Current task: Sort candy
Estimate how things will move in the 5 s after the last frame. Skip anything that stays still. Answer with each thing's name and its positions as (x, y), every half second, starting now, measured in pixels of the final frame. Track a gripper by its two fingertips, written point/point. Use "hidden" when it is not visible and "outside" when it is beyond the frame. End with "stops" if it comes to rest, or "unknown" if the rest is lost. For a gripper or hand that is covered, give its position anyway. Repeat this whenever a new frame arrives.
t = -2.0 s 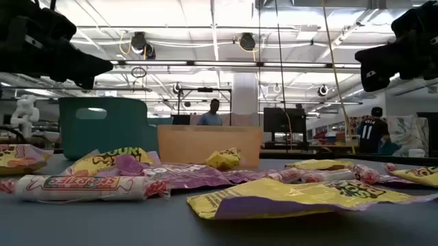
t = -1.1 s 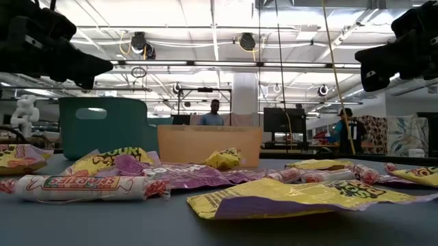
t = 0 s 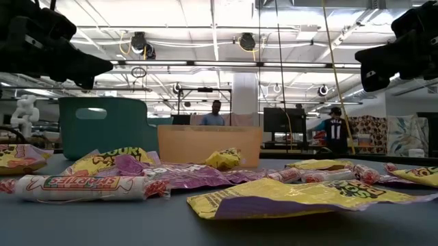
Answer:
robot's left gripper: (111, 69)/(109, 68) (111, 69)/(109, 69) (111, 69)/(109, 68) (111, 69)/(110, 68) (111, 69)/(110, 68) (112, 70)/(110, 69) (112, 70)/(111, 69) (112, 70)/(110, 69) (116, 45)/(115, 43) outside outside
robot's right gripper: (356, 57)/(356, 57) (356, 57)/(356, 57) (356, 57)/(356, 57) (356, 57)/(356, 57) (357, 46)/(357, 46) (364, 8)/(364, 8) outside outside outside outside (333, 13)/(333, 13)

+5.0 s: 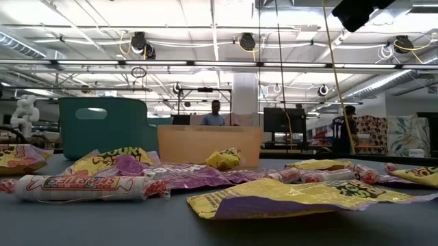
robot's left gripper: outside (155, 2)/(154, 0) (168, 32)/(167, 30) (174, 43)/(173, 41) (177, 41)/(176, 40) (187, 51)/(186, 50) stops
robot's right gripper: (333, 14)/(333, 14) (365, 58)/(365, 58) (372, 89)/(368, 91) (384, 115)/(370, 115) (403, 142)/(381, 138) (411, 162)/(387, 156) (410, 167)/(386, 161) (405, 168)/(385, 163) (396, 172)/(375, 166) (395, 178)/(383, 176) (382, 172)/(377, 171)

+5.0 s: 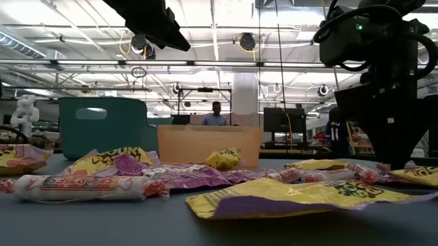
Smarties candy roll: (398, 167) (362, 137) (329, 68) (326, 28) (311, 38) (309, 40) (307, 42) (307, 43) stops
Smarties candy roll: (285, 176) (270, 175) stops
robot's left gripper: (188, 49)/(187, 48) (189, 48)/(188, 47) (189, 48)/(188, 47) (191, 45)/(191, 44) (195, 40)/(195, 38) stops
robot's right gripper: (386, 173)/(381, 172) (349, 144)/(345, 143) (319, 63)/(316, 65) (317, 20)/(314, 22) (305, 28)/(303, 30) (302, 32)/(301, 34) (303, 33)/(301, 33) (304, 38)/(302, 36) (304, 37)/(302, 36) (304, 35)/(302, 37) (303, 31)/(301, 37)

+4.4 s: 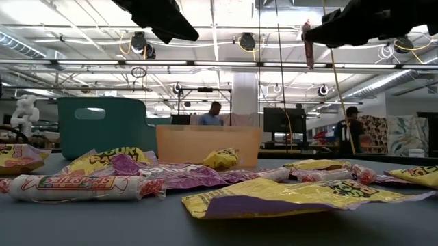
Smarties candy roll: (308, 44) (307, 46) (306, 47) (303, 48) (287, 47) (271, 46) (255, 53) (234, 89) (224, 119) hidden hidden
robot's left gripper: (196, 38)/(196, 37) (196, 38)/(196, 37) (196, 39)/(195, 37) (196, 39)/(195, 38) (196, 45)/(196, 44) (199, 55)/(199, 55) (199, 66)/(199, 66) (193, 73)/(193, 73) (185, 80)/(184, 80) stops
robot's right gripper: (304, 36)/(302, 37) (303, 32)/(301, 36) (303, 31)/(302, 37) (298, 40)/(297, 45) (271, 42)/(271, 45) (263, 48)/(264, 50) (254, 39)/(256, 40) (228, 80)/(229, 80) (219, 116)/(221, 116) (223, 124)/(225, 124) (221, 127)/(224, 127)

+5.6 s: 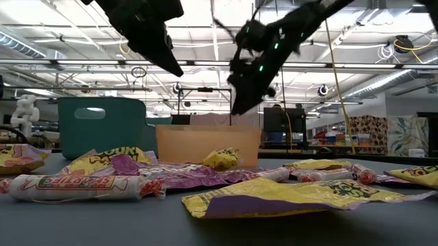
Smarties candy roll: hidden hidden hidden hidden hidden hidden hidden (128, 131) (183, 33) (186, 26) (188, 18)
robot's left gripper: (180, 75)/(180, 74) (158, 54)/(157, 52) (131, 99)/(120, 94) (127, 138)/(122, 146) (126, 155)/(123, 162) (123, 168)/(121, 175) (120, 173)/(119, 174) (134, 131)/(133, 131) (186, 36)/(186, 33) (195, 10)/(195, 6) (195, 9)/(194, 7)
robot's right gripper: (233, 111)/(238, 111) (255, 85)/(257, 87) (283, 71)/(280, 75) (294, 59)/(289, 67) (294, 60)/(289, 67) (294, 60)/(289, 67) (294, 60)/(289, 67) (294, 60)/(288, 67) (290, 53)/(285, 61) (287, 49)/(282, 58) (286, 49)/(281, 58)

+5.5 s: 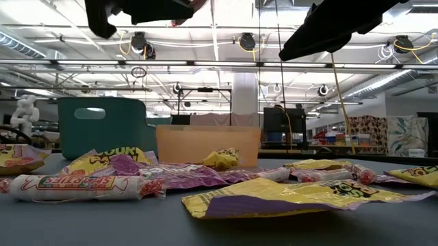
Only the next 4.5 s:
Smarties candy roll: (191, 10) (192, 9) (190, 11) (190, 11) (192, 13) (202, 43) (205, 75) (207, 107) (213, 123) hidden
robot's left gripper: (195, 9)/(193, 13) (195, 9)/(193, 14) (195, 10)/(194, 11) (194, 13)/(195, 8) (194, 16)/(195, 14) (202, 46)/(204, 46) (200, 73)/(202, 72) (209, 107)/(210, 107) (212, 121)/(215, 121) (209, 119)/(215, 119)
robot's right gripper: (286, 49)/(281, 57) (286, 50)/(281, 58) (286, 50)/(281, 58) (286, 50)/(281, 58) (286, 49)/(281, 57) (286, 49)/(281, 58) (281, 53)/(277, 57) (268, 61)/(268, 63) stops

